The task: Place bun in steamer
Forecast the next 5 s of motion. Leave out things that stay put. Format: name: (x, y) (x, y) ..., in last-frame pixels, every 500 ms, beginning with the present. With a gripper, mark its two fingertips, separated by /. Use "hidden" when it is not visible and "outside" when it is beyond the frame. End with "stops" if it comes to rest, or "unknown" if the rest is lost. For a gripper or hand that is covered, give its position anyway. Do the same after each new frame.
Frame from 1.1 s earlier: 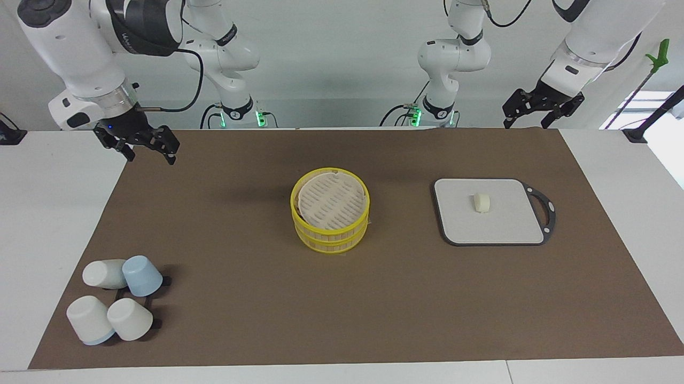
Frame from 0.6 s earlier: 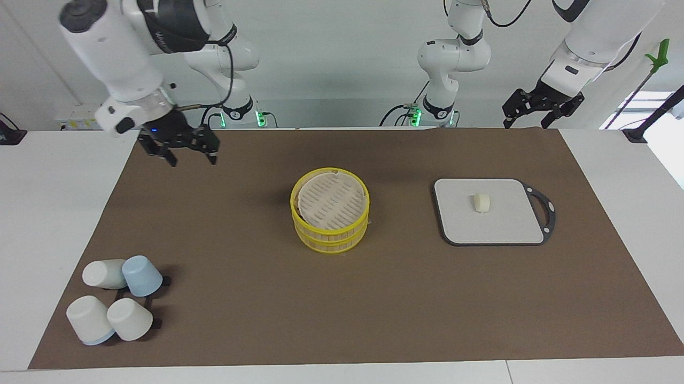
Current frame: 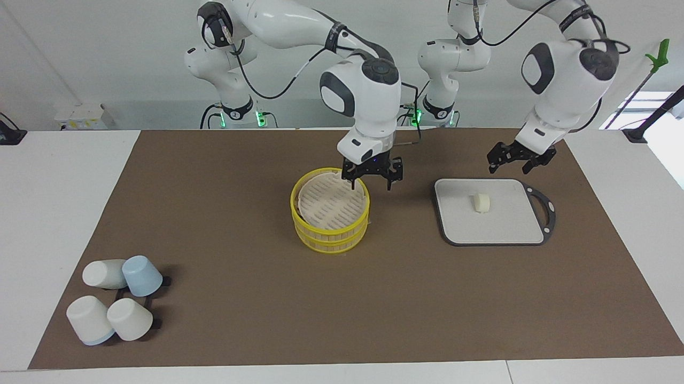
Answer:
yellow-rimmed steamer lid: (330, 204) (330, 204) (329, 204) (257, 199) (156, 201) (157, 201) (207, 206) (290, 206) (326, 203) stops
small white bun: (482, 203) (482, 203) (482, 204) (483, 197) (375, 204) (344, 209) (338, 209) hidden hidden hidden hidden
left gripper: (353, 189)/(389, 190) (352, 200)/(383, 200) (363, 196)/(369, 196) (298, 195)/(303, 195) (204, 195)/(210, 194) (204, 195)/(210, 194) (251, 195)/(256, 194) (328, 194)/(333, 193) (360, 193)/(366, 192) (362, 196)/(373, 194) (350, 198)/(377, 194)
right gripper: (492, 173)/(526, 173) (469, 199)/(497, 200) (477, 201)/(490, 201) (476, 195)/(489, 194) (368, 200)/(382, 199) (336, 207)/(351, 205) (367, 191)/(396, 186) (456, 160)/(491, 156) (504, 145)/(540, 144) (508, 140)/(544, 140) (513, 136)/(551, 135)

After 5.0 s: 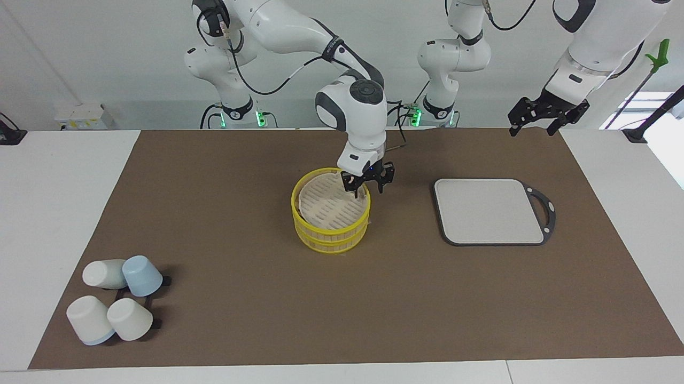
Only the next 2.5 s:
left gripper: (356, 197)/(381, 193) (282, 187)/(322, 186) (202, 151)/(244, 152) (156, 153)/(198, 155) (158, 165)/(200, 166) (157, 162)/(199, 163)

